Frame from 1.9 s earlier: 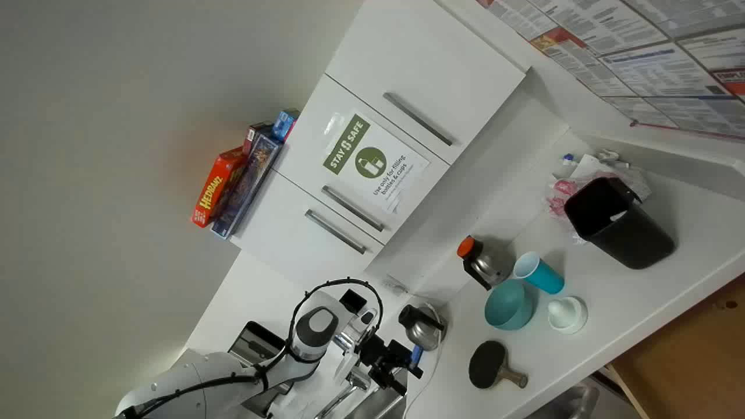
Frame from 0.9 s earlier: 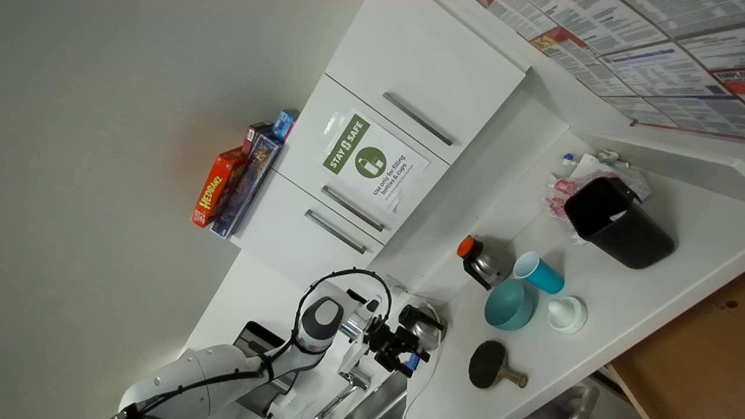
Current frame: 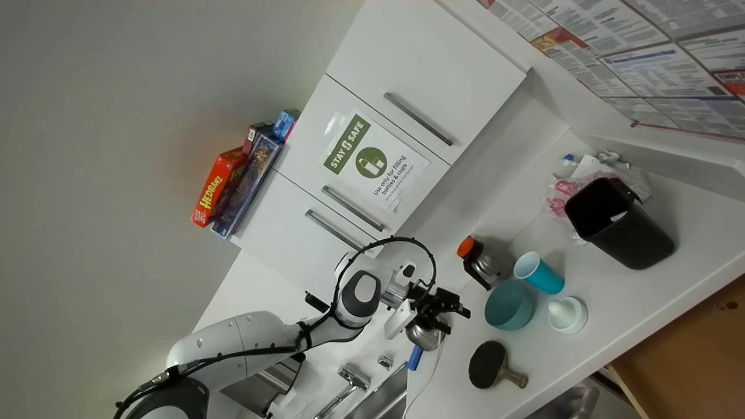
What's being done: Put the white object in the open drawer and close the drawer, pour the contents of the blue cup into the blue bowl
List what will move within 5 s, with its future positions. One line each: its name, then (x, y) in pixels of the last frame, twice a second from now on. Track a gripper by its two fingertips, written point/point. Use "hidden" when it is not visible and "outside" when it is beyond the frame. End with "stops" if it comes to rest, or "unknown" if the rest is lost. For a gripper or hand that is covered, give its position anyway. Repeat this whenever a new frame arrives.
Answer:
gripper: (468, 314)/(450, 330) (472, 304)/(455, 319) (507, 306)/(485, 316) (536, 310)/(510, 316) (551, 304)/(524, 310) (554, 301)/(527, 306) (555, 301)/(528, 307) (555, 301)/(529, 307) (557, 300)/(530, 306) (565, 298)/(539, 305) (567, 300)/(553, 304)

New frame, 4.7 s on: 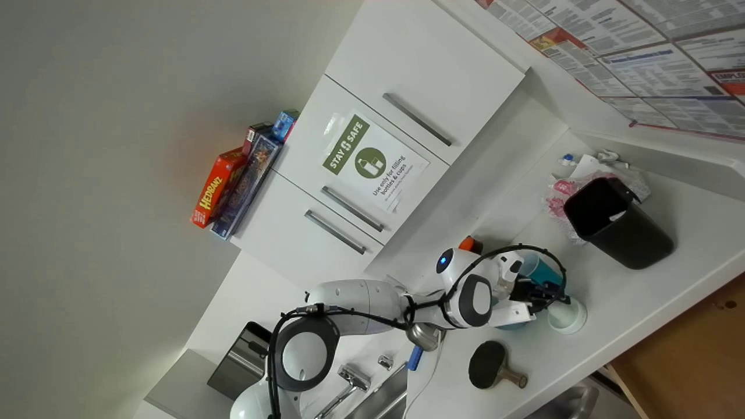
white juicer: (567, 314) (577, 313) (586, 311) (616, 328) (658, 357) (700, 386) (720, 395) (733, 399) (742, 403) stops
gripper: (567, 300)/(546, 305) (567, 300)/(553, 303) (577, 297)/(563, 299) (607, 310)/(590, 308) (655, 350)/(633, 343) (701, 378)/(676, 366) (742, 396)/(714, 382) outside/(726, 379) outside/(726, 379) outside/(698, 362) (675, 370)/(632, 346)

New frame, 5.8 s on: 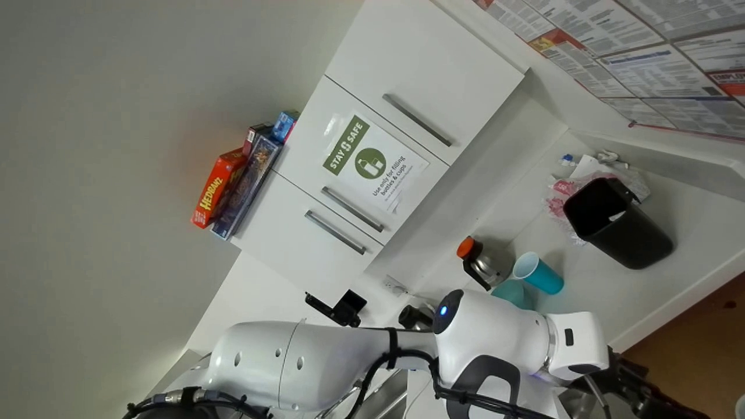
gripper: (702, 418)/(646, 374) outside/(656, 375) outside/(682, 383) outside outside outside outside outside outside outside outside

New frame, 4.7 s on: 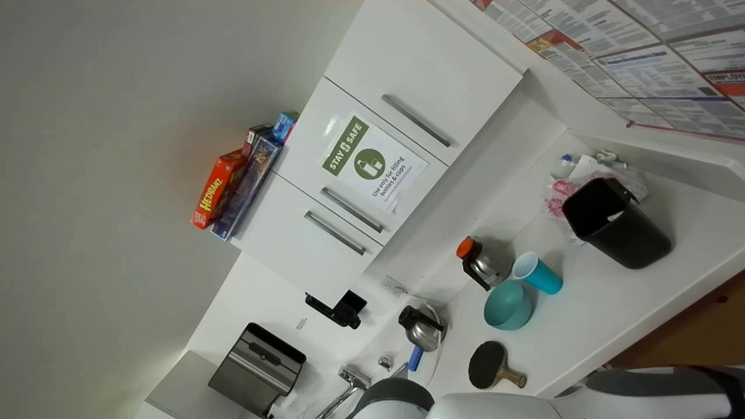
wooden drawer with white front: (696, 368) (694, 366) (690, 362) (686, 358) (682, 354) stops
gripper: outside outside outside (695, 341)/(694, 340) (694, 346)/(694, 346) (714, 368)/(714, 368) (674, 385)/(673, 385) (627, 402)/(627, 401) (587, 396)/(586, 395) (588, 387)/(587, 387) (575, 329)/(574, 329)

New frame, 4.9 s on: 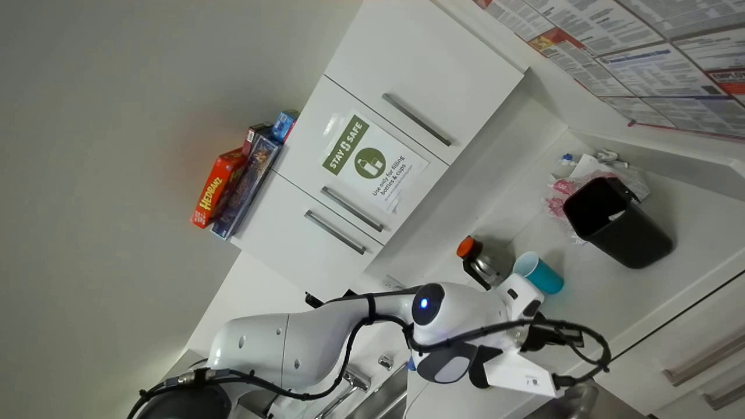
blue cup: (539, 272) (539, 272) (539, 272) (539, 272) (539, 272) (539, 272) (539, 272) (539, 272) (539, 272) (538, 270) (513, 259)
gripper: (582, 344)/(582, 344) (543, 288)/(541, 289) (526, 282)/(510, 294) (519, 281)/(497, 305) (520, 281)/(498, 304) (514, 259)/(497, 283) (520, 253)/(505, 278) (522, 259)/(507, 283) (527, 266)/(517, 282) (525, 273)/(523, 276) (507, 257)/(507, 258)

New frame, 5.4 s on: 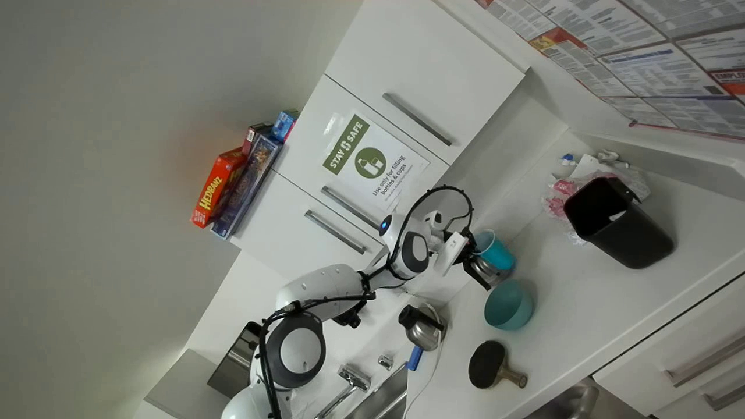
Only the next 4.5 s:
blue cup: (492, 250) (471, 269) (451, 287) (448, 297) (447, 301) (446, 307) (450, 308) (455, 308) (461, 308) (465, 303)
gripper: (480, 253)/(479, 254) (455, 263)/(454, 264) (438, 285)/(437, 286) (436, 293)/(436, 294) (436, 297)/(436, 297) (435, 301)/(434, 301) (443, 301)/(442, 301) (449, 301)/(448, 301) (453, 301)/(452, 301) (461, 295)/(460, 295)

